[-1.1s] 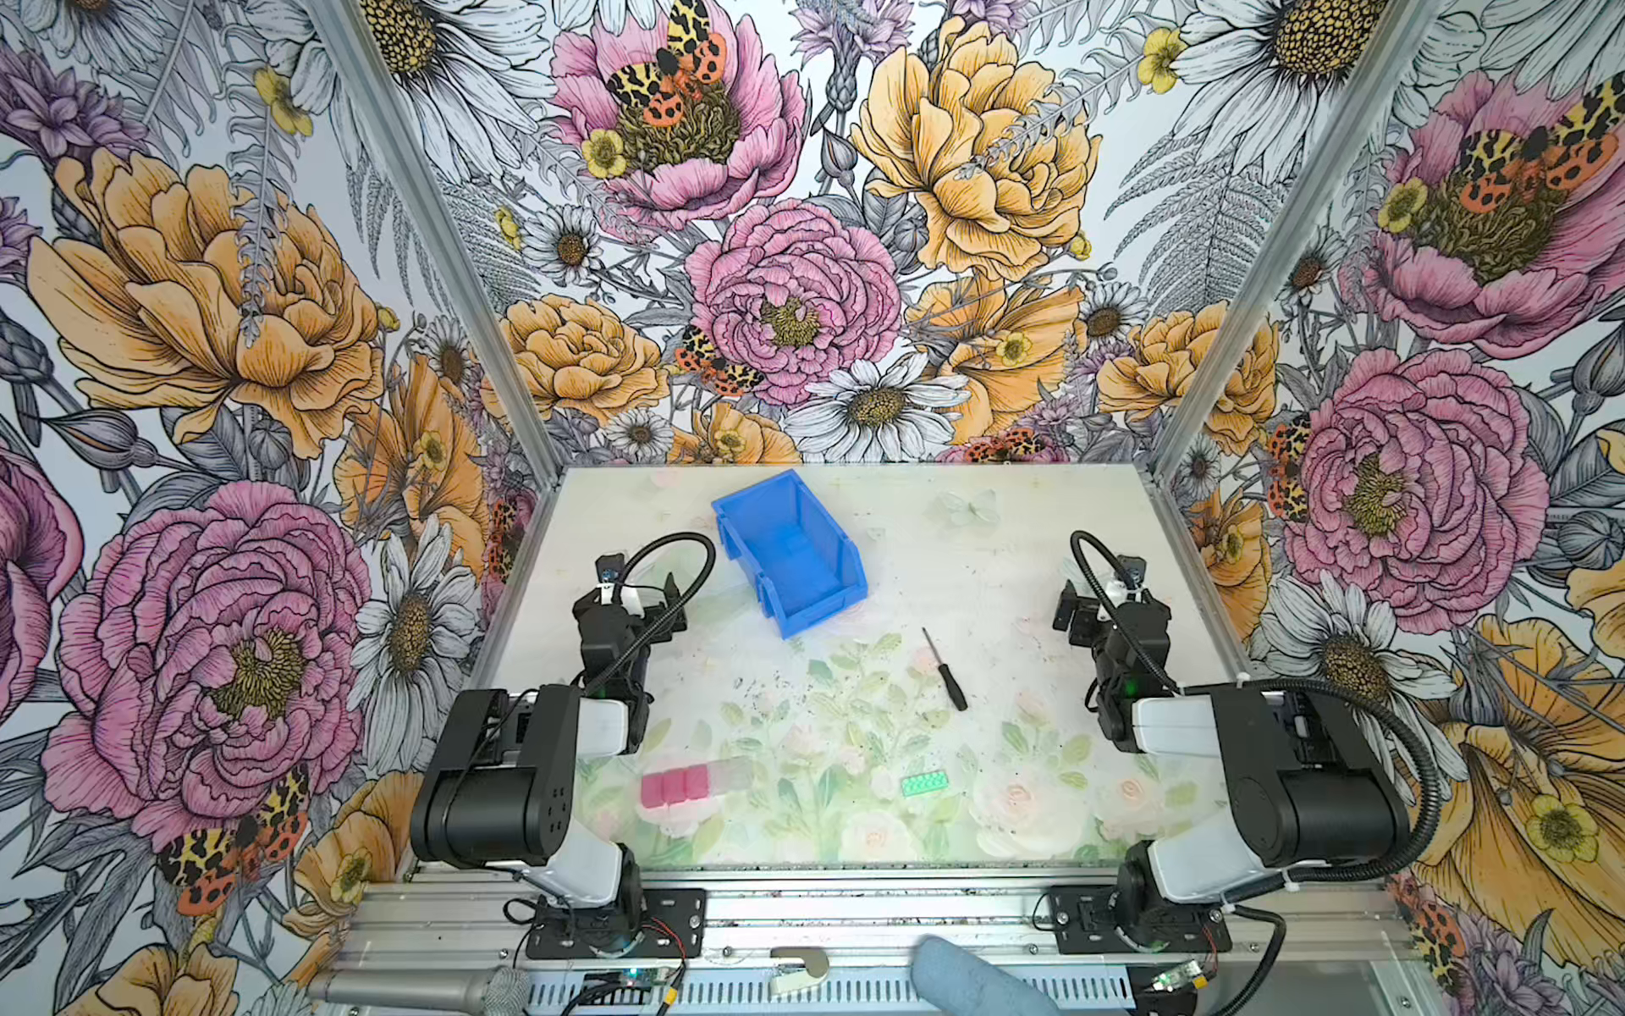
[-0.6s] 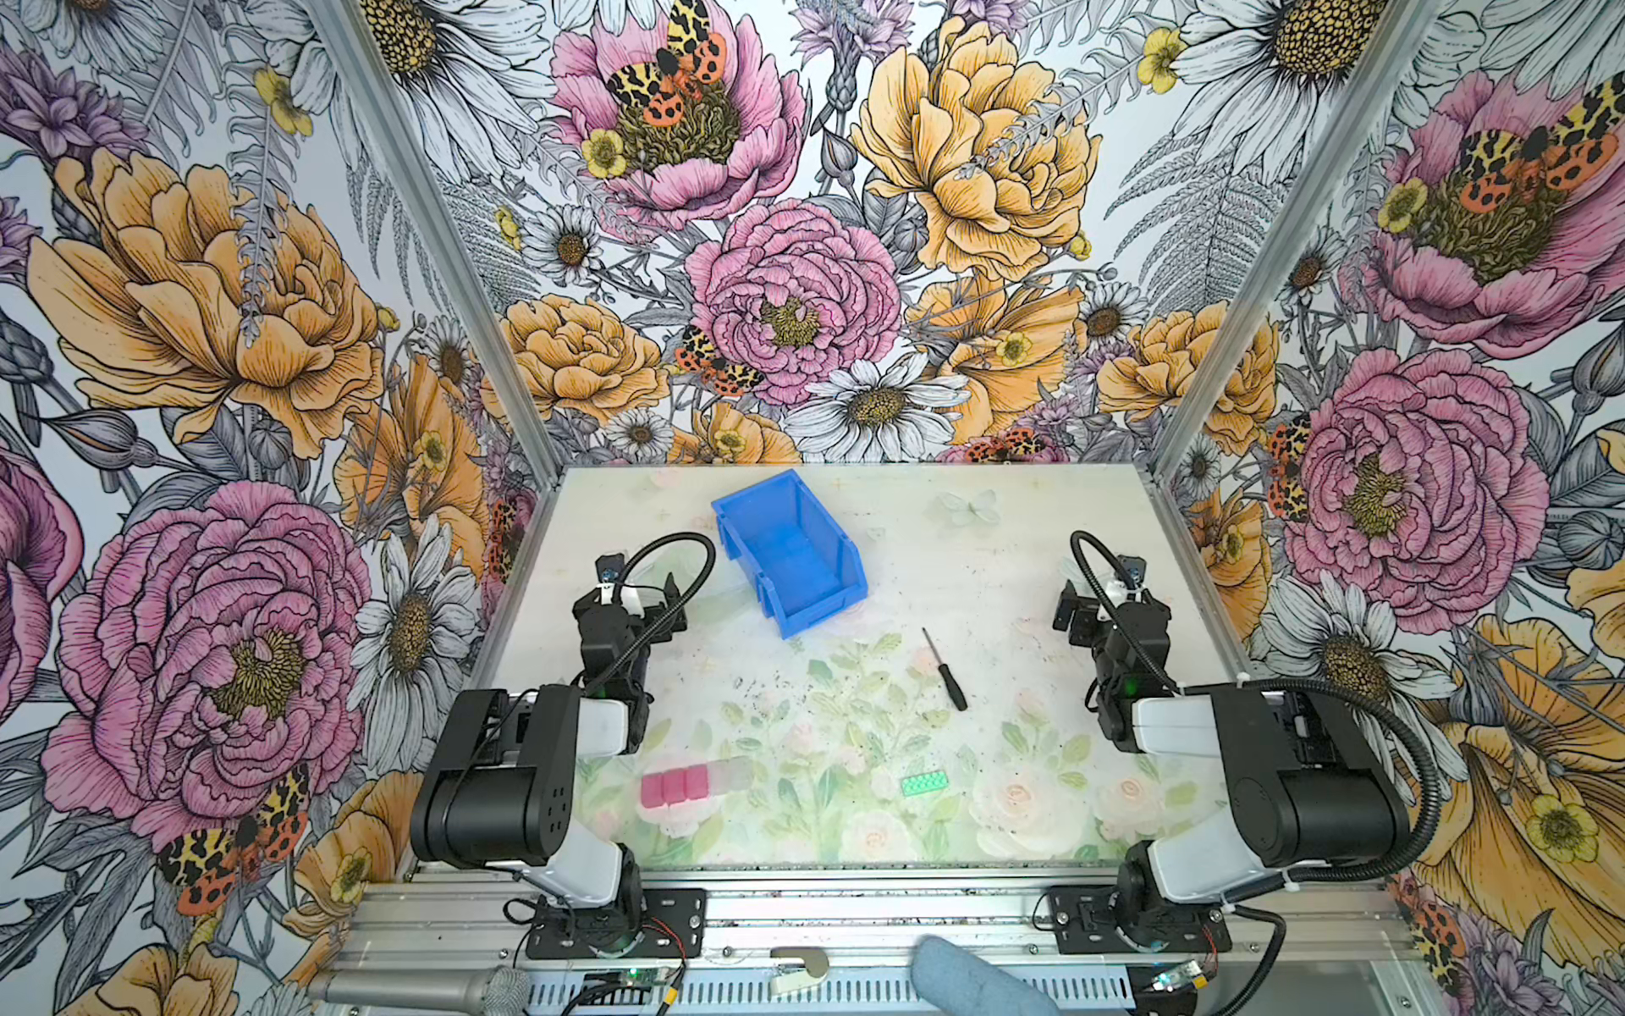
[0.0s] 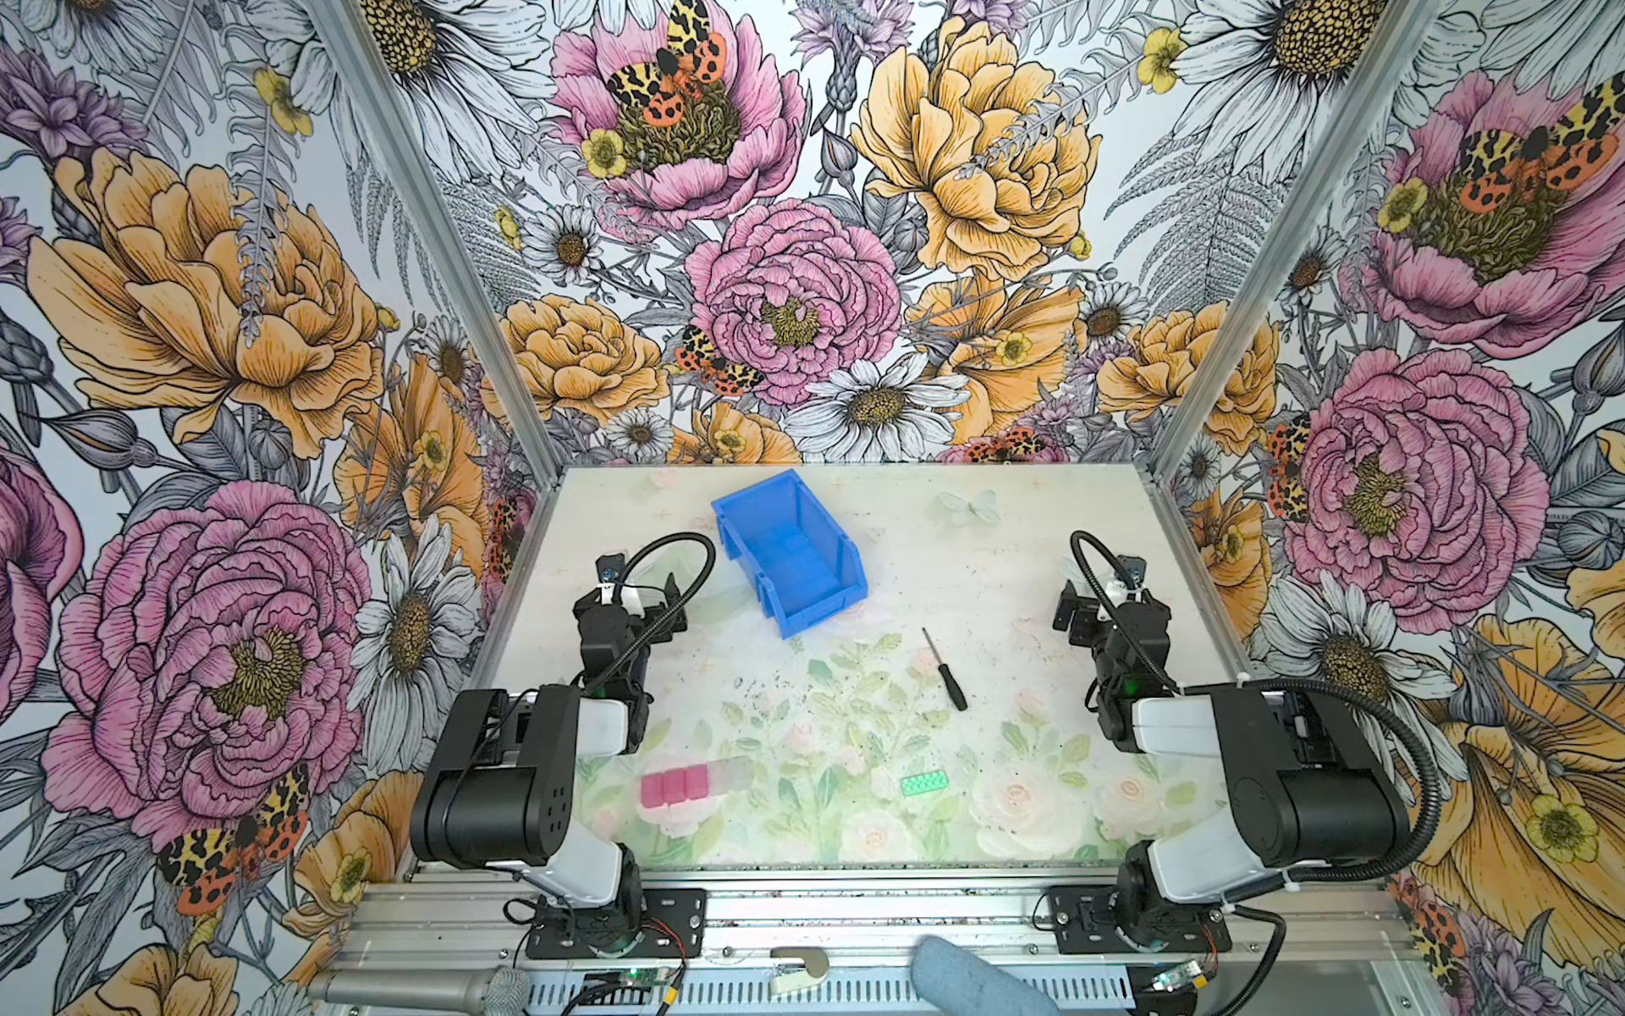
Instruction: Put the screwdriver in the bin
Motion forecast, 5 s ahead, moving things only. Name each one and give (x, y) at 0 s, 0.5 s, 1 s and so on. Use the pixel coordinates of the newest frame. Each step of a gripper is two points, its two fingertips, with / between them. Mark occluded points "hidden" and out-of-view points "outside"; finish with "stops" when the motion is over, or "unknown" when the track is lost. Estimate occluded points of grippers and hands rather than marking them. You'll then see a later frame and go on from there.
black-handled screwdriver: (945, 671) (945, 671) (945, 671) (945, 671) (945, 671) (945, 671) (945, 671) (945, 671) (949, 670) (946, 654) (932, 595)
left gripper: (675, 589)/(642, 592) (669, 574)/(636, 576) (674, 578)/(652, 561) (719, 593)/(703, 559) (756, 625)/(755, 590) (792, 672)/(808, 639) (805, 689)/(822, 655) stops
right gripper: (1064, 592)/(1094, 599) (1075, 578)/(1103, 579) (1081, 594)/(1100, 565) (1049, 629)/(1063, 593) (989, 658)/(989, 619) (954, 687)/(948, 647) (949, 696)/(945, 656) (945, 698)/(950, 664) (947, 693)/(955, 675) (946, 682)/(951, 664) (935, 626)/(940, 608)

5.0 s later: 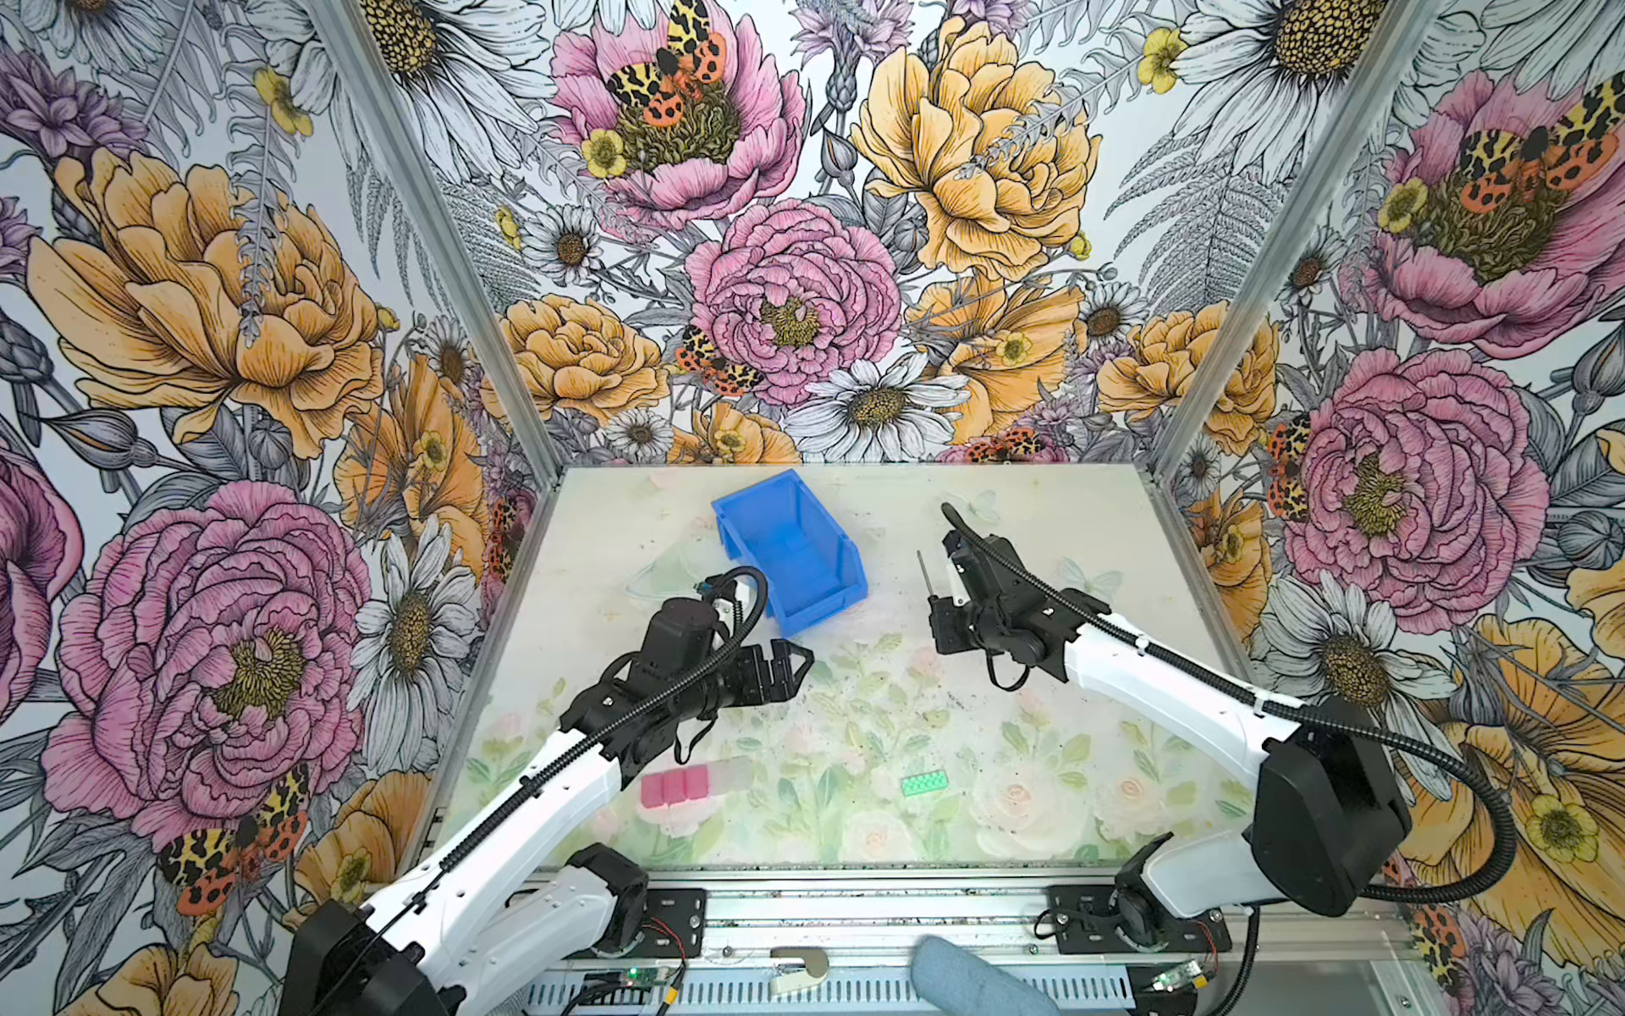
black-handled screwdriver: (934, 599) (901, 546) (861, 535) (825, 542) (803, 547) (794, 553) (792, 554) (802, 568) (810, 579) stops
left gripper: (795, 691)/(812, 655) (771, 674)/(785, 639) (755, 666)/(765, 630) (744, 657)/(754, 621) (734, 653)/(744, 615) (734, 653)/(744, 615) (734, 651)/(744, 613) (734, 650)/(744, 612) (729, 650)/(736, 612) (711, 654)/(709, 616) (687, 647)/(675, 613)
right gripper: (937, 630)/(942, 612) (903, 576)/(908, 558) (863, 564)/(868, 546) (825, 564)/(830, 546) (803, 565)/(808, 547) (794, 568)/(799, 550) (792, 573)/(793, 545) (788, 568)/(787, 532) (803, 558)/(802, 520) (912, 586)/(914, 547) (1026, 635)/(1036, 600)

